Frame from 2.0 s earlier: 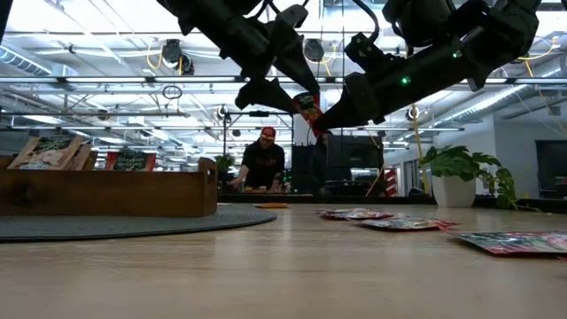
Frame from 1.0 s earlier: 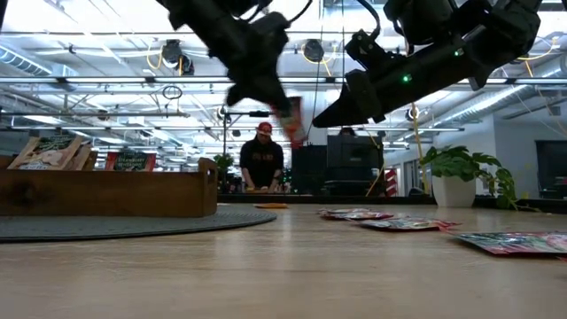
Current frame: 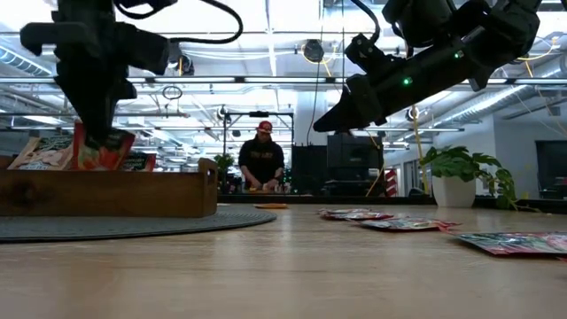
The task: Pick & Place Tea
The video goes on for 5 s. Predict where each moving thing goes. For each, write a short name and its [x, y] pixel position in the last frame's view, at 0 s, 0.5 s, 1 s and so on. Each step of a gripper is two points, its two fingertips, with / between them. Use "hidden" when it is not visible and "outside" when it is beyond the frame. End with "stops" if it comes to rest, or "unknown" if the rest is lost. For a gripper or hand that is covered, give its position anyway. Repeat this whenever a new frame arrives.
red strawberry tea packet: [101, 155] [112, 158] [110, 175] [110, 175] [116, 174] [122, 173] [127, 172] stops
robot's left gripper: [105, 142]/[105, 142] [117, 146]/[116, 146] [131, 143]/[128, 143] [126, 120]/[120, 109] [104, 162]/[103, 162] [115, 166]/[115, 167] [155, 106]/[155, 106] [162, 12]/[160, 9] [169, 26]/[167, 23] stops
robot's right gripper: [312, 128]/[317, 128] [312, 128]/[316, 128] [312, 128]/[317, 128] [312, 128]/[317, 128] [312, 128]/[316, 128] [312, 128]/[317, 128] [312, 130]/[317, 129] [312, 128]/[317, 128] [310, 125]/[315, 126] [340, 152]/[341, 147] [361, 211]/[355, 197]

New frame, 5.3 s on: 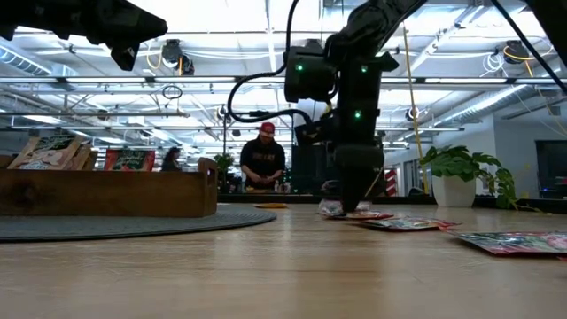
red strawberry tea packet: [344, 208] [342, 208] [340, 208] [336, 190] [282, 120] [283, 119] [284, 119] [285, 120] stops
robot's left gripper: [169, 25]/[167, 22] [169, 25]/[167, 22] [169, 25]/[167, 22] [169, 25]/[167, 22] [169, 19]/[168, 16] [172, 10]/[170, 6] [218, 76]/[219, 63] [269, 99]/[277, 80] [277, 113]/[286, 98] [280, 122]/[289, 106] [287, 108]/[289, 104]
robot's right gripper: [346, 218]/[343, 205] [363, 235]/[361, 230] [368, 237]/[367, 236] [331, 190]/[331, 190] [280, 121]/[280, 121] [285, 128]/[285, 128] [282, 122]/[282, 122] [284, 126]/[284, 126] stops

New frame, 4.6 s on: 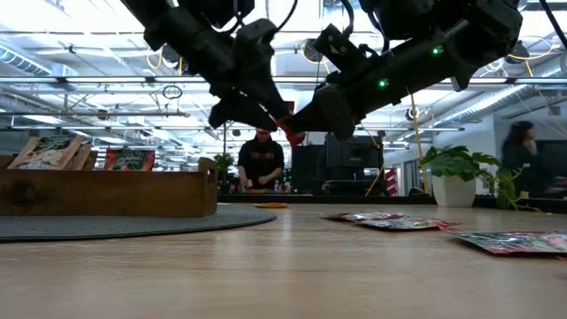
red strawberry tea packet: [286, 123] [286, 124] [260, 118] [149, 126] [101, 132] [97, 150] [109, 153] [113, 163] [113, 167] [113, 171] [112, 174]
robot's left gripper: [281, 125]/[289, 111] [287, 108]/[289, 105] [266, 100]/[266, 99] [161, 107]/[161, 107] [118, 114]/[118, 114] [114, 137]/[114, 137] [126, 138]/[126, 138] [128, 147]/[127, 147] [152, 146]/[151, 147] [189, 57]/[187, 52] [170, 17]/[167, 8]
robot's right gripper: [284, 126]/[284, 126] [285, 128]/[285, 128] [283, 130]/[286, 127] [284, 130]/[287, 128] [284, 131]/[287, 128] [284, 131]/[287, 128] [284, 130]/[287, 127] [283, 129]/[286, 126] [283, 129]/[286, 126] [295, 133]/[298, 129] [319, 123]/[322, 117]

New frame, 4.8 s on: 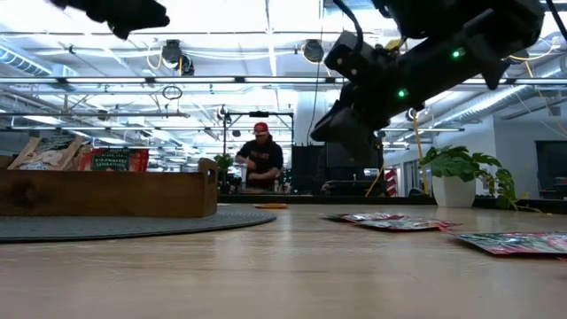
red strawberry tea packet: [363, 217] [363, 217] [363, 217] [363, 217] [362, 216] [354, 213] [341, 212] [341, 203] [343, 151] [321, 113] [314, 107]
robot's left gripper: [173, 17]/[169, 9] [170, 27]/[167, 16] [170, 27]/[167, 16] [170, 27]/[167, 16] [170, 27]/[167, 16] [170, 27]/[167, 16] [170, 27]/[167, 16] [170, 27]/[167, 16] [170, 26]/[167, 15] [176, 5]/outside [244, 85]/[257, 64]
robot's right gripper: [311, 135]/[314, 129] [331, 93]/[333, 87] [350, 123]/[347, 121] [389, 222]/[363, 207] [376, 223]/[354, 211] [381, 230]/[361, 224] [384, 254]/[374, 247] [375, 244]/[375, 244] [318, 122]/[318, 122] [319, 119]/[319, 119] [305, 105]/[305, 105]

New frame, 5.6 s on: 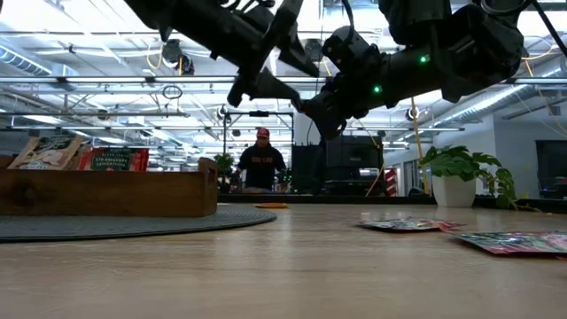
red strawberry tea packet: [112, 174] [112, 174] [112, 174] [112, 174] [112, 174] [112, 174] [112, 174] [112, 174] [123, 174] [129, 173] hidden
red strawberry tea packet: [314, 108] [311, 107] [309, 106] [305, 101] [302, 95] [247, 102] [115, 125] [93, 151] [93, 171] [120, 170] [127, 171]
robot's left gripper: [302, 91]/[320, 70] [286, 95]/[304, 75] [288, 102]/[308, 83] [292, 105]/[310, 84] [304, 92]/[306, 90] [253, 72]/[253, 72] [129, 112]/[129, 112] [104, 140]/[103, 140] [102, 166]/[101, 166] [119, 162]/[116, 164] [164, 113]/[161, 116]
robot's right gripper: [306, 110]/[306, 110] [306, 111]/[306, 111] [305, 108]/[305, 108] [303, 104]/[303, 104] [302, 104]/[302, 104] [302, 104]/[307, 100] [304, 99]/[308, 95] stops

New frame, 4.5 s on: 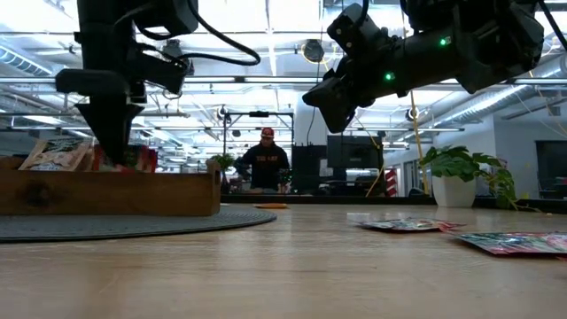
red strawberry tea packet: [408, 225] [408, 225] [408, 225] [408, 225] [408, 225] [408, 225] [404, 226] [400, 227] [437, 225] [432, 224] [426, 221]
robot's left gripper: [119, 162]/[116, 164] [164, 113]/[161, 116] outside [192, 48]/[189, 36] [194, 38]/[192, 24] stops
robot's right gripper: [303, 99]/[307, 95] [304, 99]/[308, 95] [306, 92]/[310, 88] [369, 31]/[369, 33] [425, 68]/[402, 84] [438, 224]/[402, 215] [426, 256]/[398, 248] [437, 253]/[421, 250] [436, 185]/[402, 180] [479, 248]/[426, 231] [487, 286]/[447, 272]

